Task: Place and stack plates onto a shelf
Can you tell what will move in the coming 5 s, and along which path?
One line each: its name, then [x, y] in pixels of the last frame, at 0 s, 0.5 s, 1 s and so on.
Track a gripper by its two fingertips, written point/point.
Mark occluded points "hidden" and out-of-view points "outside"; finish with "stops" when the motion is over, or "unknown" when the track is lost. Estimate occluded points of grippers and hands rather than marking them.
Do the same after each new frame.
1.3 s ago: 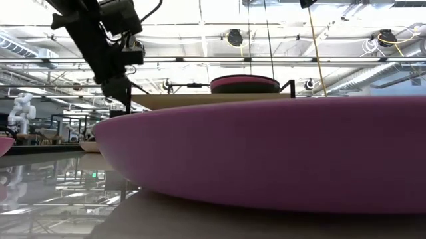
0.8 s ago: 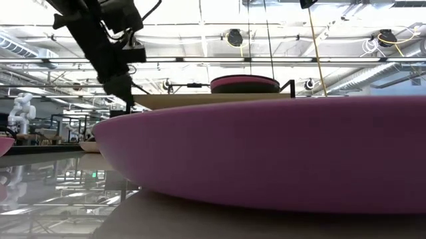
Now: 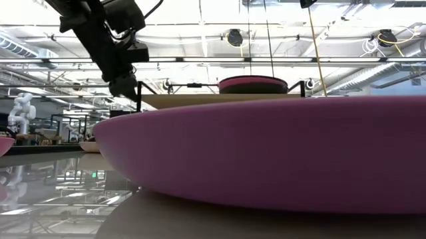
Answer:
peach plate: [109, 147] [109, 147] [109, 147] [109, 147] [109, 147] [109, 144] [97, 132] [110, 102] [163, 46] [236, 39] [254, 56]
robot's left gripper: [138, 101]/[138, 101] [120, 110]/[121, 110] [106, 126]/[106, 126] [106, 133]/[108, 137] [103, 144]/[103, 151] [104, 150]/[104, 154] [96, 149]/[96, 149] [107, 97]/[108, 97] [164, 33]/[164, 33] [235, 39]/[235, 39] [250, 59]/[250, 60]

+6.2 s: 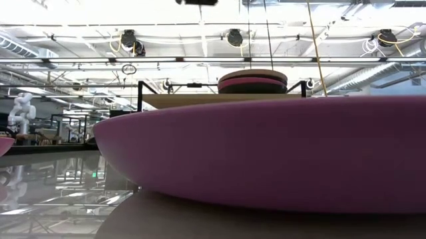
purple plate: hidden hidden hidden hidden hidden hidden hidden hidden [254, 33] [201, 32] [193, 58]
robot's left gripper: [215, 4]/[217, 2] outside outside outside outside outside outside outside outside outside outside
robot's right gripper: outside outside [302, 37]/[296, 45] [401, 70]/[385, 84] outside outside outside [421, 116]/[421, 116] [247, 15]/[247, 15] [217, 42]/[217, 42] [214, 76]/[214, 76]

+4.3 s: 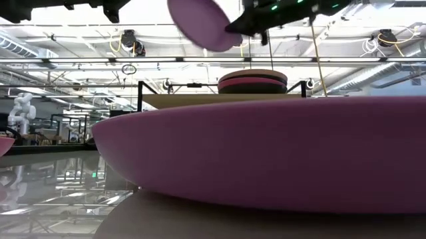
purple plate: [204, 21] [196, 48] [189, 74] [186, 88] stops
robot's left gripper: outside outside outside outside [143, 1]/outside [189, 43]/[183, 45] [204, 96]/[193, 104] [206, 131]/[196, 141] [204, 147]/[199, 153] [207, 112]/[207, 113] [207, 60]/[206, 60]
robot's right gripper: [231, 30]/[231, 30] [213, 66]/[213, 66] [214, 82]/[214, 82] [214, 83]/[215, 83] [217, 36]/[218, 37] outside outside/[284, 2] outside outside outside outside

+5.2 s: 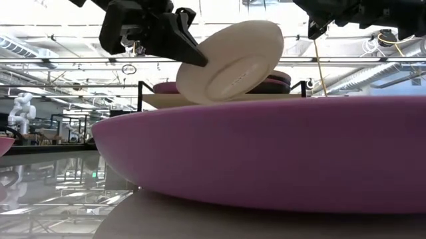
cream plate: [230, 62] [230, 61] [227, 58] [209, 42] [196, 38] [187, 57] [184, 76] [186, 82] stops
robot's left gripper: [205, 62]/[205, 62] [205, 60]/[204, 60] [204, 59]/[204, 59] [197, 43]/[196, 43] [177, 49]/[177, 49] [178, 61]/[177, 61] [177, 72]/[176, 74] [173, 45]/[173, 47] [158, 6]/outside [149, 36]/[146, 29] [149, 30]/[145, 24]
robot's right gripper: outside outside outside outside outside outside outside outside outside/[292, 2] outside/[291, 2] [282, 18]/[281, 21]

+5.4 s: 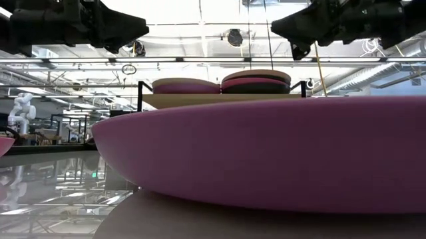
purple plate: [280, 154] [280, 154] [280, 154] [280, 154] [280, 154] [280, 154] [280, 154] [280, 154] [280, 80] [233, 51] [195, 27]
robot's left gripper: [149, 28]/[145, 22] [149, 28]/[145, 22] [149, 29]/[145, 22] [149, 29]/[145, 22] [149, 29]/[145, 22] [149, 30]/[145, 23] [149, 31]/[145, 24] [149, 33]/[145, 26] [149, 34]/[145, 25] [147, 28]/[142, 20] [133, 5]/outside
robot's right gripper: [272, 22]/[270, 25] [259, 12]/[256, 15] [245, 10]/[241, 13] outside/[238, 7] [280, 15]/[265, 31] [261, 72]/[250, 83] [247, 94]/[237, 103] [237, 108]/[232, 114] [262, 140]/[257, 143] [243, 120]/[243, 120] [230, 15]/[230, 15]

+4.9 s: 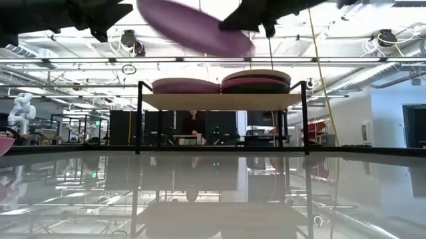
purple plate: [195, 27] [197, 25] [184, 60] [185, 69] [186, 77] stops
pink plate: [3, 146] [3, 146] [3, 146] [3, 146] [3, 146] [3, 146] [3, 146] [3, 148] [2, 150] [85, 74] [177, 27]
robot's left gripper: [133, 6]/outside [133, 7]/outside [134, 13]/[127, 3] [134, 13]/[127, 2] [134, 14]/[127, 3] [136, 57]/[131, 49] [77, 111]/[54, 104] [23, 141]/outside outside [116, 66]/[116, 65] [175, 39]/[175, 39]
robot's right gripper: [225, 27]/[226, 27] [226, 36]/[226, 36] [213, 66]/[213, 66] [218, 70]/[219, 70] [213, 58]/[219, 63] outside outside/[269, 6] outside/[272, 11] outside/[273, 10] outside/[273, 5] outside/[273, 5]

